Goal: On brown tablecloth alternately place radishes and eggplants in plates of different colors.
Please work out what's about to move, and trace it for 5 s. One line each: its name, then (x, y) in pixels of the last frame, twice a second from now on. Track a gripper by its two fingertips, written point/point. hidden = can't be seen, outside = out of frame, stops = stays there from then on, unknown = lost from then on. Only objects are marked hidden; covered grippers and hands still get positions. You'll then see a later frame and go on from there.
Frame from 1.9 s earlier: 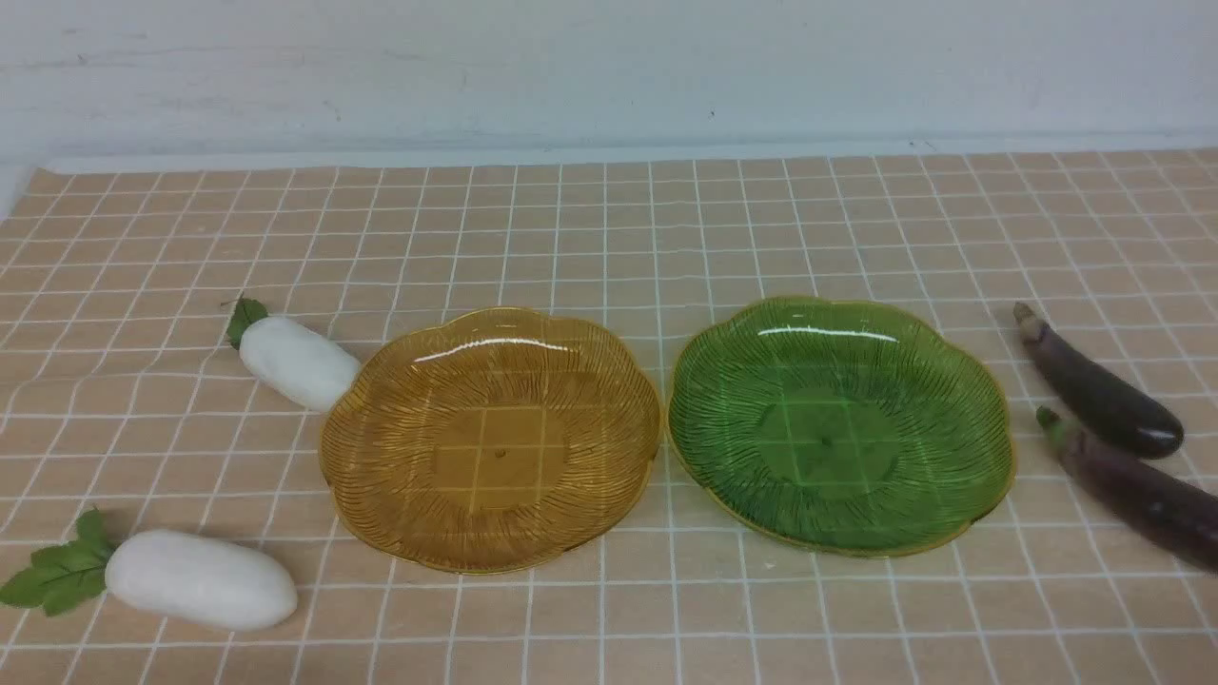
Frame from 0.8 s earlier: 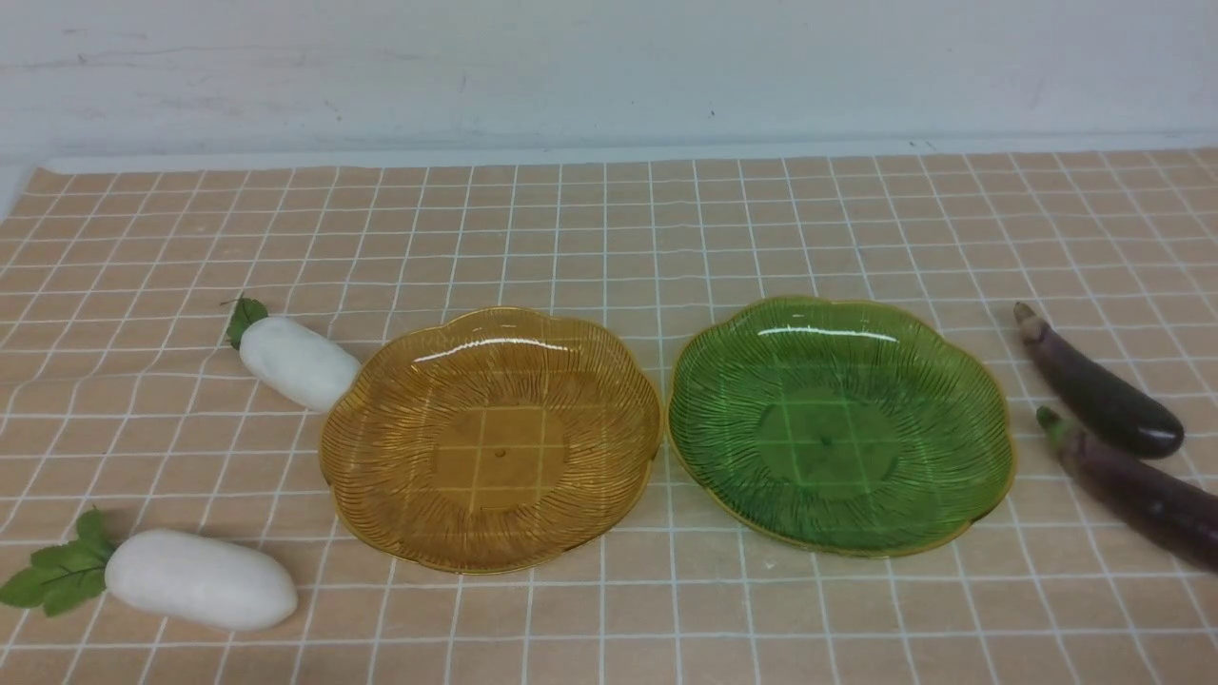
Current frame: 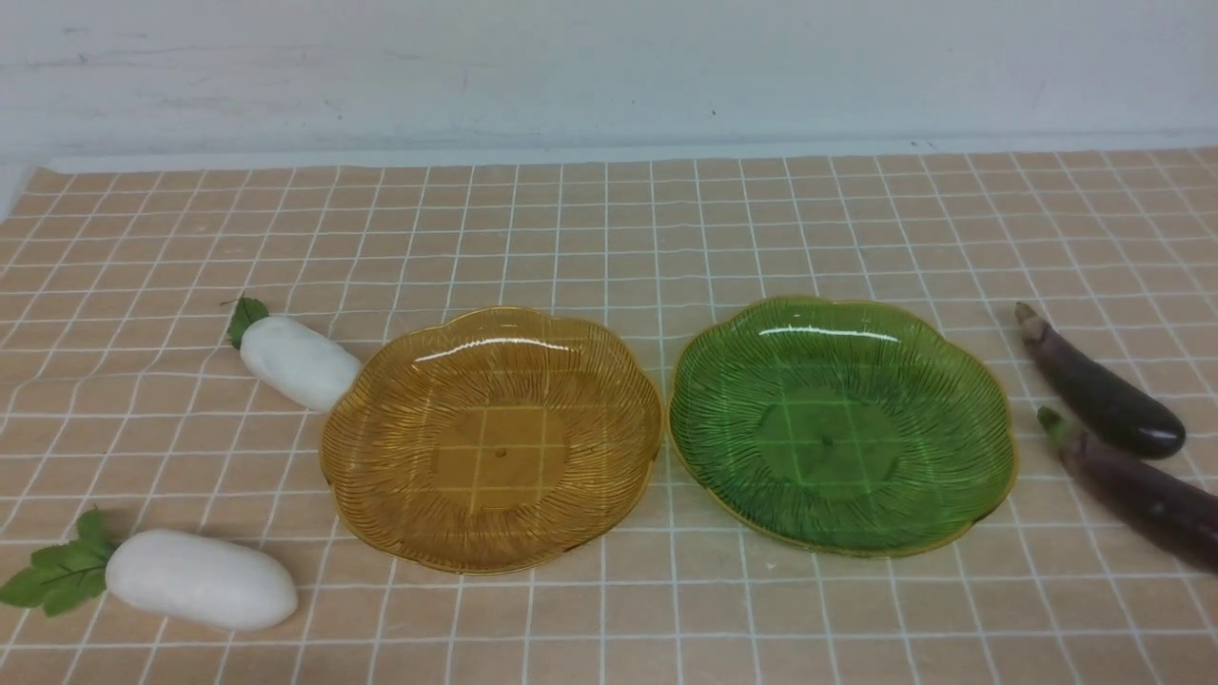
thick purple eggplant: (1144, 495) (1144, 495) (1144, 495) (1144, 495) (1131, 463) (1032, 339) (830, 361) (794, 399) (782, 411) stops
slender dark purple eggplant: (1100, 390) (1100, 390) (1100, 390) (1100, 390) (1100, 391) (1100, 394) (1100, 394) (1100, 394) (1100, 394) (1098, 401) (970, 333)
robot's right gripper: outside outside (1211, 467)/(1212, 467) (1171, 486)/outside (1151, 557)/outside (986, 370)/(1040, 369) (820, 419)/(886, 393) (1031, 288)/(1054, 275) (1106, 327)/(1130, 320) (1054, 419)/(1115, 402) (946, 285)/(985, 288)

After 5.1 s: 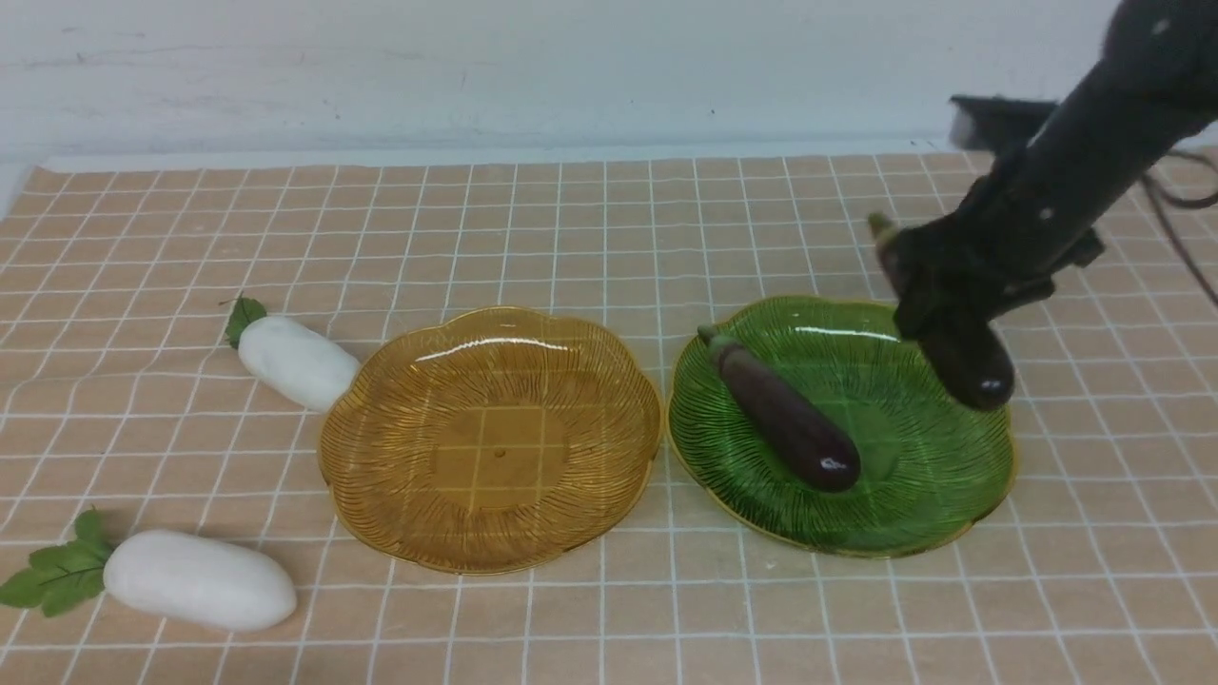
slender dark purple eggplant: (944, 320) (858, 415) (887, 381) (885, 387) stops
white radish with large leaves: (171, 577) (171, 577) (171, 577) (171, 577) (171, 577) (164, 547) (201, 468) (400, 362) (423, 402) (432, 419) (432, 420)
white radish with small leaves: (297, 358) (297, 358) (297, 358) (297, 358) (297, 358) (297, 358) (297, 358) (297, 358) (297, 358) (297, 358) (343, 354)
robot's left gripper: outside outside (90, 633)/(90, 633) (150, 673)/(153, 672) (96, 610)/(192, 560) (151, 594)/(250, 526) (190, 490)/(248, 465) (409, 392)/(472, 378) (279, 311)/(300, 307) (261, 354)/(326, 320) (281, 358)/(324, 336)
robot's right gripper: (904, 335)/(943, 332) (843, 399)/(926, 374) (1041, 387)/(1042, 387) (1055, 404)/(1055, 404) (1060, 404)/(1060, 404) (1042, 406)/(1042, 406) (1035, 408)/(1035, 408) (1027, 409)/(1027, 409) stops

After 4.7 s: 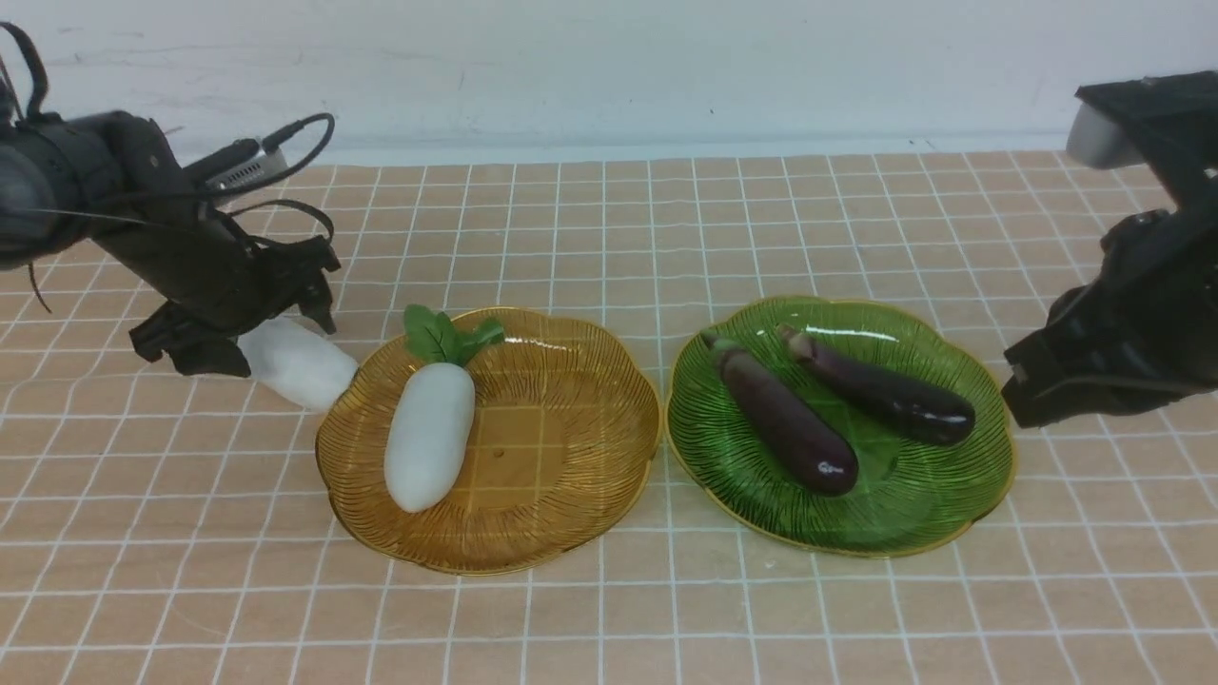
white radish with small leaves: (297, 358) (375, 351) (452, 345) (496, 388) (513, 449) stops
robot's left gripper: (265, 369)/(340, 329) (263, 259)/(311, 240) (492, 353)/(554, 357) (499, 357)/(515, 359) (506, 358)/(506, 358) (499, 363)/(499, 363) (457, 286)/(457, 286) (237, 397)/(237, 397) (266, 595)/(266, 595) (259, 568)/(259, 568) (170, 613)/(170, 613)
robot's right gripper: (1024, 406)/(1024, 406) (1024, 406)/(1024, 406) (1024, 407)/(1024, 407) outside outside outside outside outside stops

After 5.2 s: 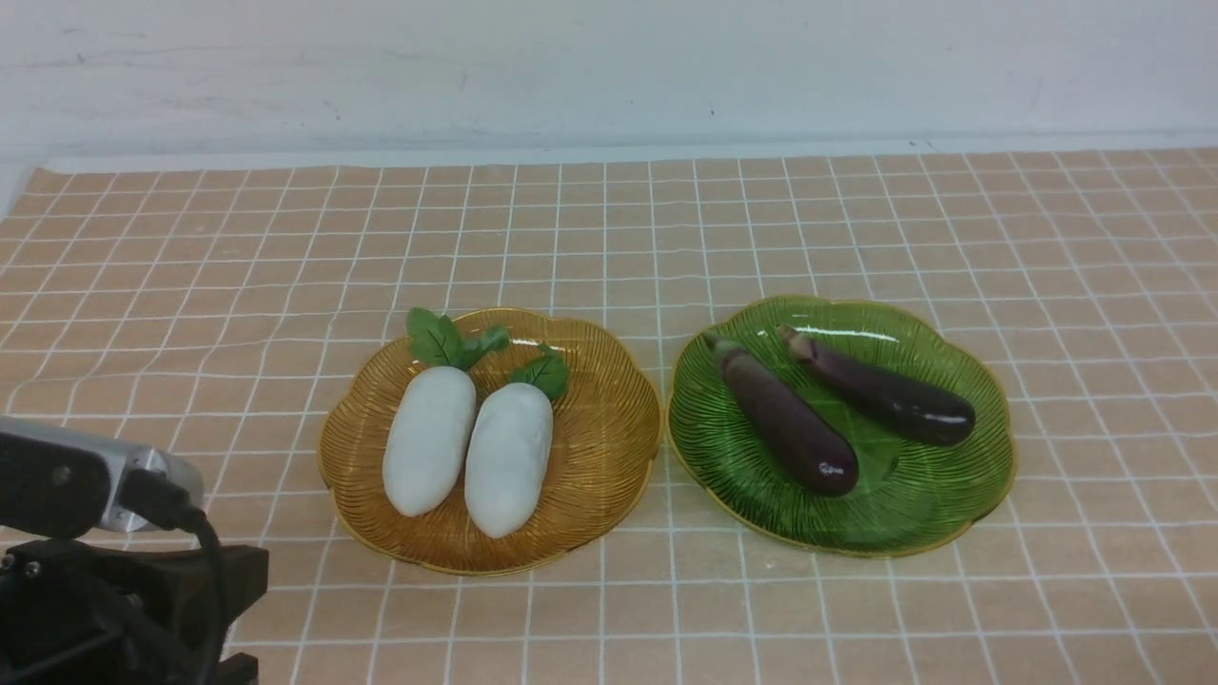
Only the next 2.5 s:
robot's left gripper: (117, 675)/(117, 675) outside stops

